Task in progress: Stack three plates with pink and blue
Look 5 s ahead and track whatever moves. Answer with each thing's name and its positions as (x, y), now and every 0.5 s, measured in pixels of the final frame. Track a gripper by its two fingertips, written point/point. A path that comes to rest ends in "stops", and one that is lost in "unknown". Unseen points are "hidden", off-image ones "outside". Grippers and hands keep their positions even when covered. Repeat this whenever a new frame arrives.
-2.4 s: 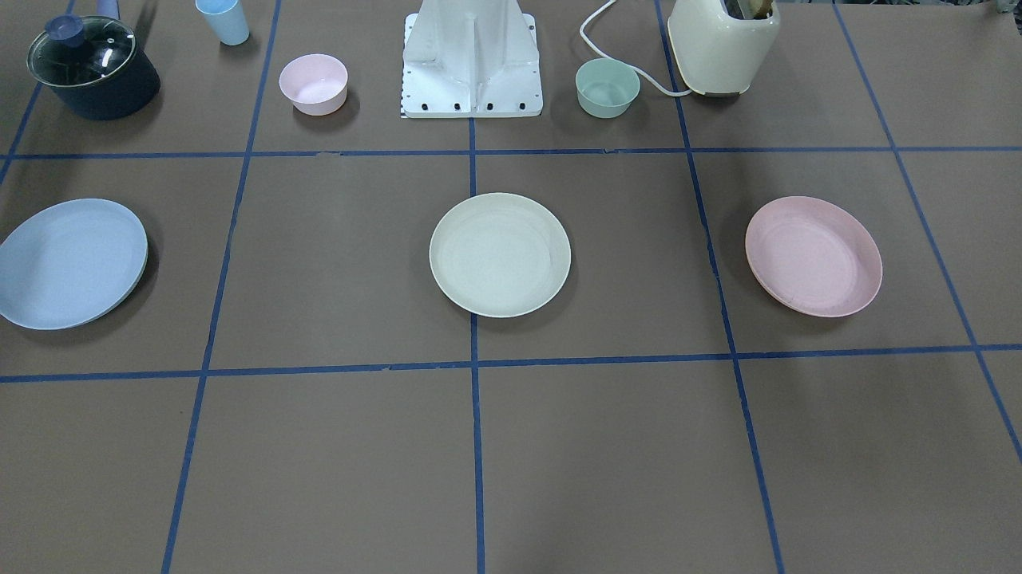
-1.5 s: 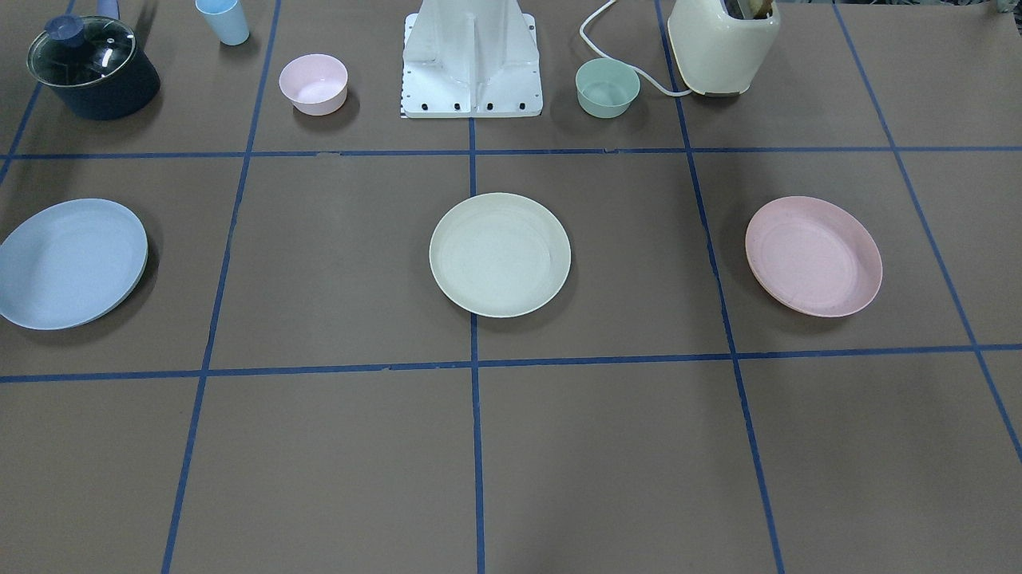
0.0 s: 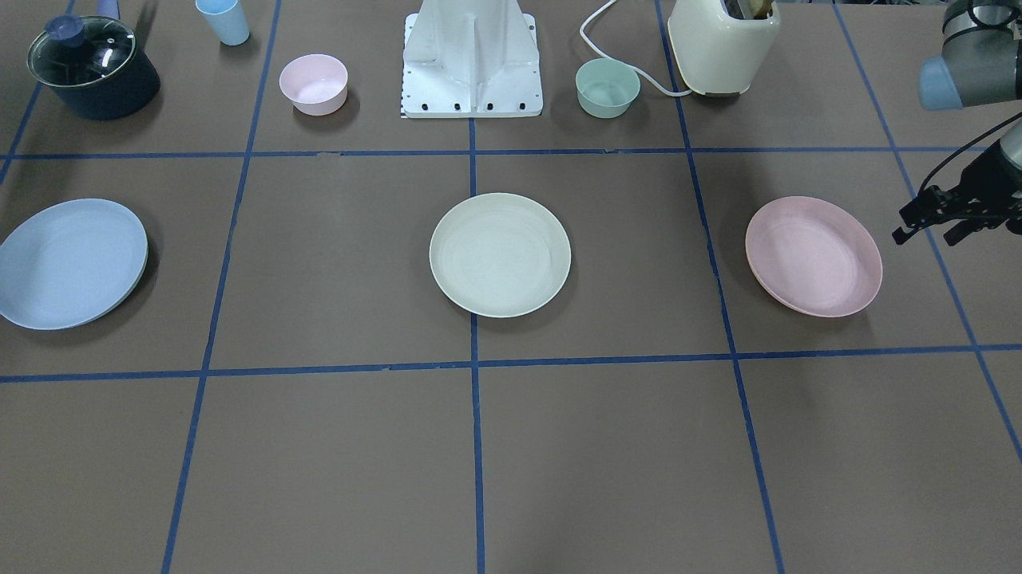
pink plate: (814, 257) (814, 257) (813, 257) (811, 257) (809, 256) (800, 252) (788, 249) (686, 254) (592, 257) (552, 246) (512, 235)
robot's left gripper: (945, 242)/(896, 240) (895, 245)/(850, 244) (874, 248)/(846, 246) (867, 248)/(850, 247) (871, 251)/(859, 251) (867, 250)/(863, 250) (855, 241)/(853, 241) (799, 248)/(797, 248) (650, 238)/(648, 238) (574, 216)/(572, 217) (549, 207)/(547, 207)

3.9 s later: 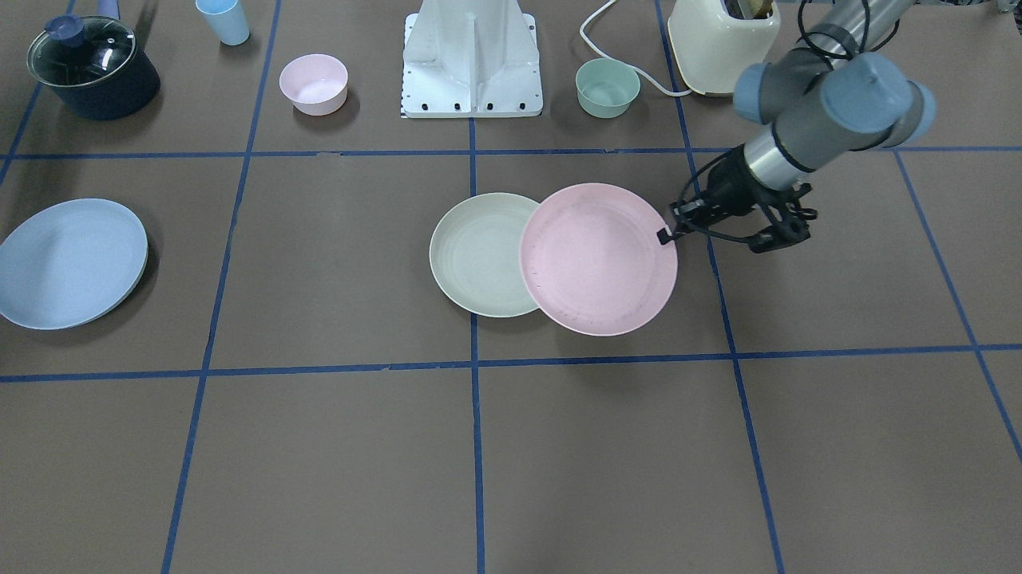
pink plate: (597, 258) (557, 247) (517, 236) (490, 231) (493, 240) (497, 250) stops
blue plate: (69, 263) (69, 263) (69, 263) (69, 263) (69, 263) (69, 263) (69, 263) (69, 263) (77, 261) (88, 259) (129, 256)
robot's left gripper: (666, 241)/(665, 241) (578, 218)/(576, 219) (551, 207)/(549, 208) (552, 211)/(550, 211) (575, 218)/(552, 222) (594, 218)/(555, 227) (595, 219)/(556, 227) (606, 222)/(567, 231) (647, 220)/(605, 226) (740, 232)/(692, 237) (861, 247)/(804, 248)
robot's right gripper: outside outside outside outside outside outside (5, 258)/outside (12, 261)/outside (5, 269)/outside (11, 263)/(8, 264) (39, 272)/(37, 272)

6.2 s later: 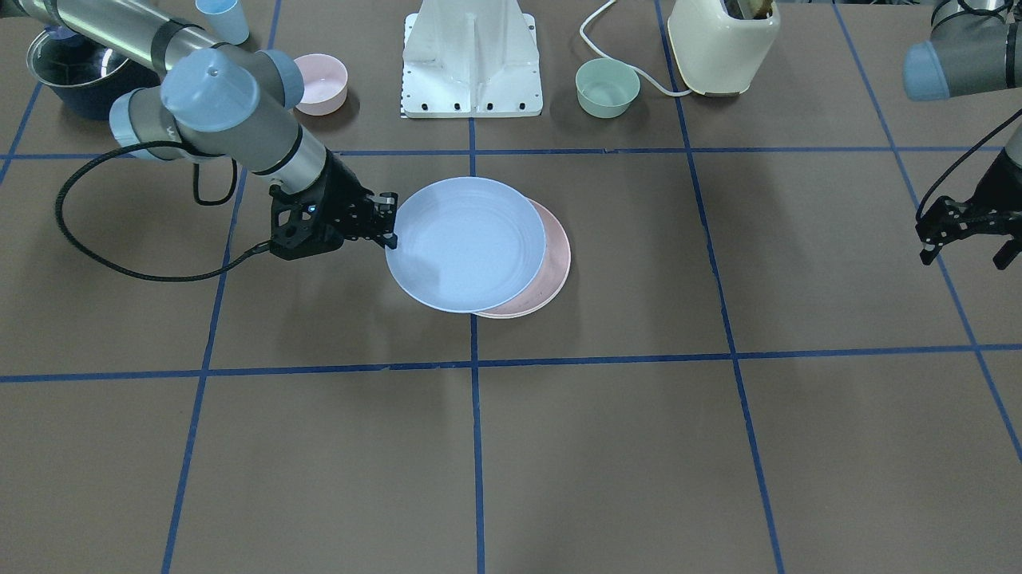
blue plate: (466, 244) (483, 248) (498, 252) stops
robot's left gripper: (995, 266)/(927, 261) (1000, 266)/(932, 261) (1002, 265)/(933, 261) (1018, 263)/(949, 257) outside/(1016, 242) outside outside outside outside stops
robot's right gripper: (393, 242)/(391, 243) (425, 236)/(423, 237) (436, 238)/(414, 242) (343, 278)/(286, 281) (118, 292)/(46, 304) outside outside outside outside outside outside

